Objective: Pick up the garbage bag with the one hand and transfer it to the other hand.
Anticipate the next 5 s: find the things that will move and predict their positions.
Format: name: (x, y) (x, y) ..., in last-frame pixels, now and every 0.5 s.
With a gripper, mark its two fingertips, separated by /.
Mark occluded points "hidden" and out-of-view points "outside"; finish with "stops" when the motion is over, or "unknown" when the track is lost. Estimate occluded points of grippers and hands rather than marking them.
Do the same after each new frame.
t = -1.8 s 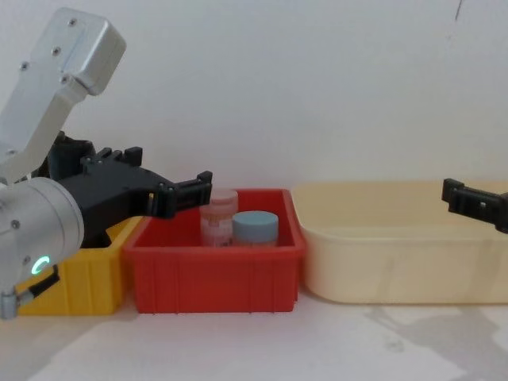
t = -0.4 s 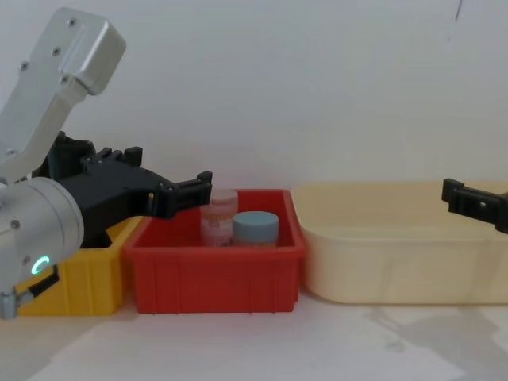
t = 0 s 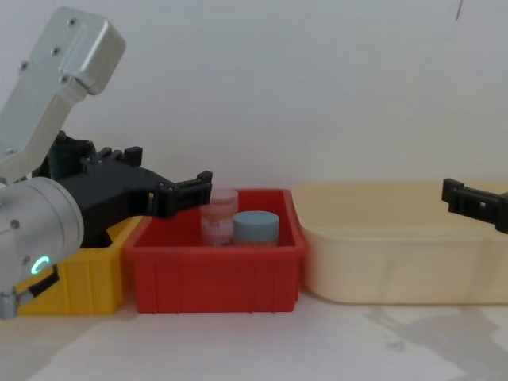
left gripper: (206, 188)/(136, 158) (180, 202)/(110, 174) (135, 205)/(48, 186) (118, 205)/(30, 190) (116, 201)/(36, 184) (110, 194)/(39, 176) (115, 194)/(47, 174) (112, 191)/(48, 171) (107, 186)/(46, 168) (95, 182)/(53, 168) (84, 180)/(57, 168)

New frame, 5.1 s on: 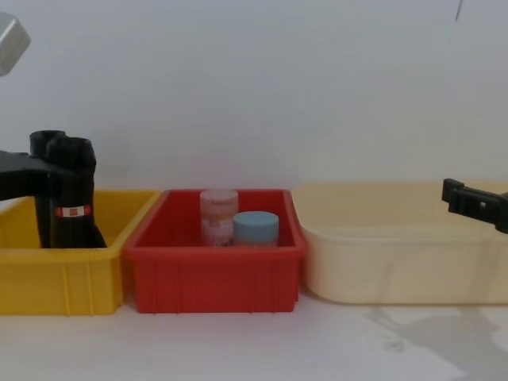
black garbage bag roll: (74, 214) (98, 151) (152, 63) (216, 42) (280, 62) (324, 74) (346, 79) (352, 82) stops
left gripper: (83, 179)/(58, 167) (103, 117)/(80, 109) (151, 14)/(130, 15) (215, 0)/(192, 1) (284, 3)/(261, 5) (332, 11)/(308, 15) (357, 14)/(331, 19) (365, 16)/(339, 21) stops
right gripper: (448, 193)/(506, 183) (448, 192)/(506, 183) (438, 156)/(506, 146) (424, 123)/(491, 113) (394, 130)/(456, 119) (362, 142)/(419, 132) (354, 155)/(402, 142) (355, 158)/(404, 148) (344, 149)/(392, 142) (331, 140)/(377, 135) (319, 132)/(363, 128)

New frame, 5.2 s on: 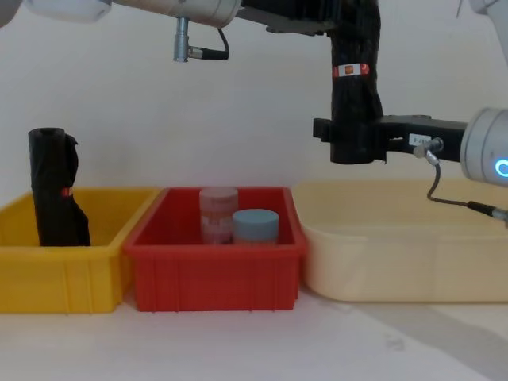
black garbage bag roll: (355, 82) (352, 82) (352, 82) (372, 87) (384, 136) (386, 209) (402, 233) (405, 237) stops
left gripper: (368, 16)/(342, 21) (368, 16)/(342, 21) (376, 15)/(330, 26) (361, 18)/(303, 31) (314, 23)/(256, 35) (276, 22)/(219, 36) (261, 22)/(204, 36) (257, 22)/(200, 36) stops
right gripper: (318, 130)/(359, 126) (321, 127)/(344, 125) (321, 126)/(344, 124) (342, 131)/(364, 129) (365, 142)/(390, 140) (379, 147)/(417, 142) (383, 138)/(439, 127) (323, 157)/(385, 140) (247, 183)/(311, 160) (211, 201)/(272, 177) (201, 214)/(256, 191)

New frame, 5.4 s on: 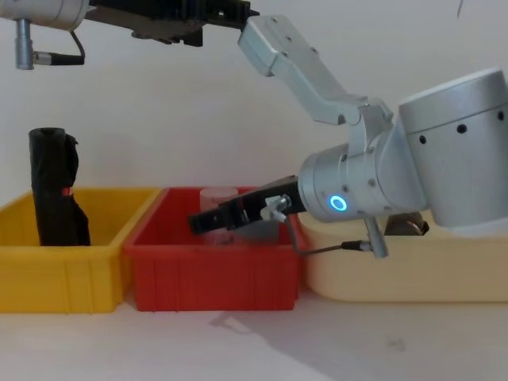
toothpick jar with blue lid: (255, 249) (255, 249) (255, 249) (255, 249) (255, 249) (255, 249) (255, 249) (261, 241) (268, 212) (288, 158) (341, 177)
right gripper: (193, 225)/(243, 202) (198, 217)/(244, 198) (205, 216)/(248, 199) (215, 223)/(256, 205) (219, 227)/(256, 210) (223, 230)/(254, 214) (226, 233)/(253, 218) (234, 223)/(258, 211) (244, 187)/(268, 178) (268, 121)/(296, 113) (342, 93)/(376, 88)

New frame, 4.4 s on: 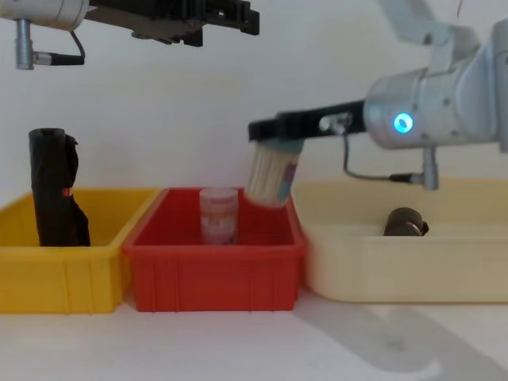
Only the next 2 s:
toothpick jar with blue lid: (275, 167) (335, 153) (362, 248) stops
left gripper: (255, 22)/(198, 36) (255, 22)/(198, 36) (255, 25)/(198, 39) (256, 39)/(201, 51) (257, 62)/(204, 72)
right gripper: (253, 132)/(280, 123) (327, 91)/(360, 85) (388, 101)/(432, 99) (392, 113)/(458, 106) (345, 121)/(412, 104)

